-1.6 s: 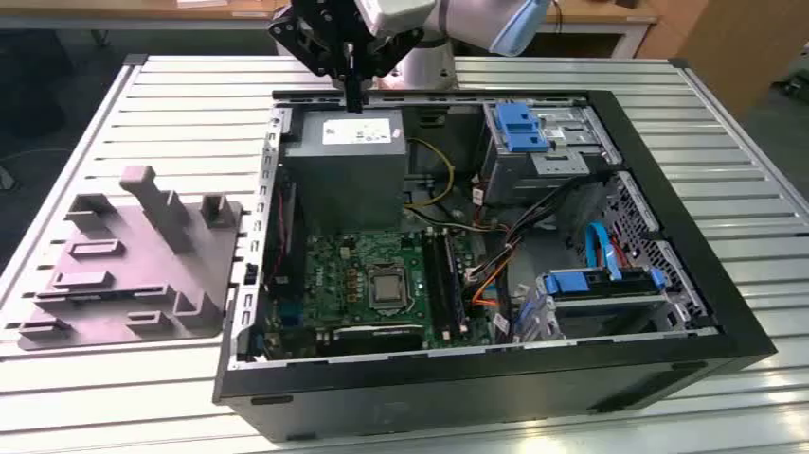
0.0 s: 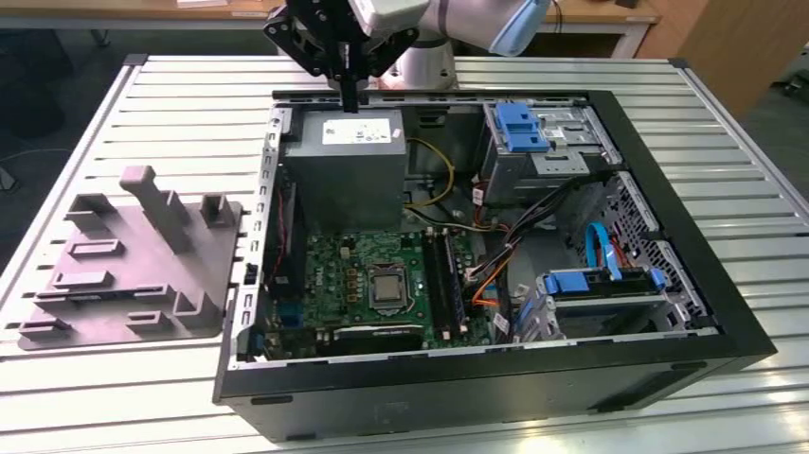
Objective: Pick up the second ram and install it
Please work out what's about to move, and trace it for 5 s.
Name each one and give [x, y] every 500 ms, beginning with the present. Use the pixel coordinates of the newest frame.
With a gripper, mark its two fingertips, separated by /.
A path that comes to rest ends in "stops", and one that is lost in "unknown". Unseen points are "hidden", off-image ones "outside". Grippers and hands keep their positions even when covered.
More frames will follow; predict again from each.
gripper: [353, 115]/[353, 115] [345, 115]/[344, 115] [330, 115]/[330, 115] [315, 116]/[315, 116] [302, 116]/[302, 116] [288, 117]/[288, 117] [274, 117]/[274, 117] [257, 118]/[257, 118] [240, 119]/[240, 119] [224, 119]/[224, 119] [207, 120]/[207, 120]

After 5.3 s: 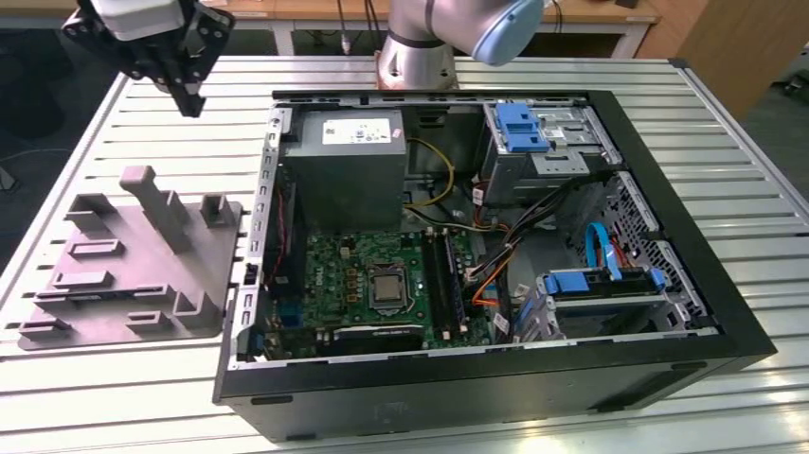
gripper: [197, 120]/[197, 120] [180, 121]/[180, 121] [165, 122]/[165, 122] [150, 122]/[150, 122] [137, 123]/[137, 123] [124, 123]/[123, 123] [109, 124]/[109, 124] [96, 126]/[96, 126] [87, 130]/[87, 130] [80, 136]/[80, 136] [74, 145]/[74, 145]

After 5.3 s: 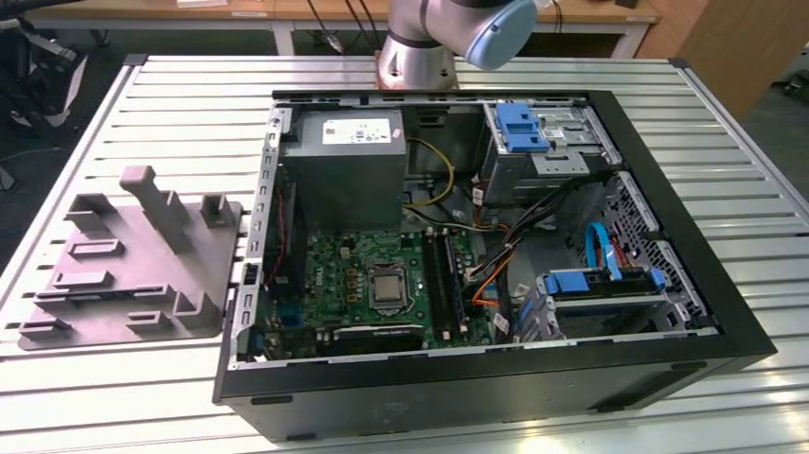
gripper: [71, 152]/[71, 152] [67, 164]/[67, 164] [64, 177]/[63, 177] [61, 189]/[61, 189] [59, 201]/[59, 201] [60, 212]/[60, 212] [62, 224]/[62, 224] [66, 233]/[65, 233] [68, 242]/[68, 242] [71, 250]/[71, 250] [75, 256]/[75, 256]

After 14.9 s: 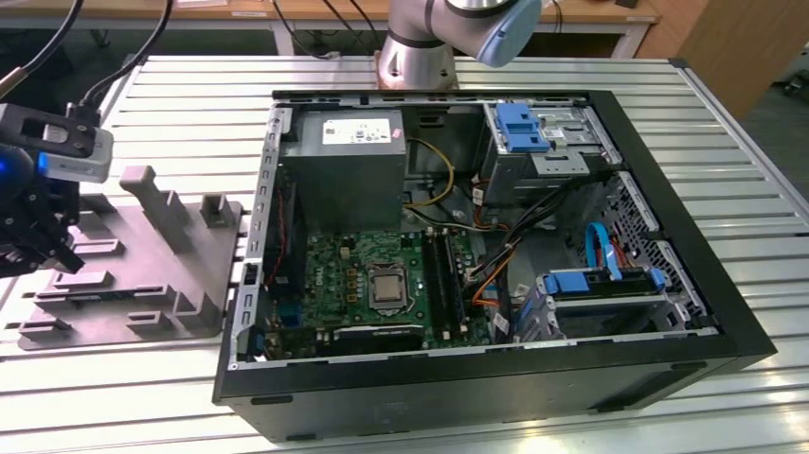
gripper: [76, 276]/[76, 276] [76, 277]/[76, 277] [77, 278]/[77, 278] [82, 281]/[82, 281] [86, 284]/[86, 285] [90, 287]/[90, 287] [92, 289]/[92, 289] [95, 291]/[94, 291] stops

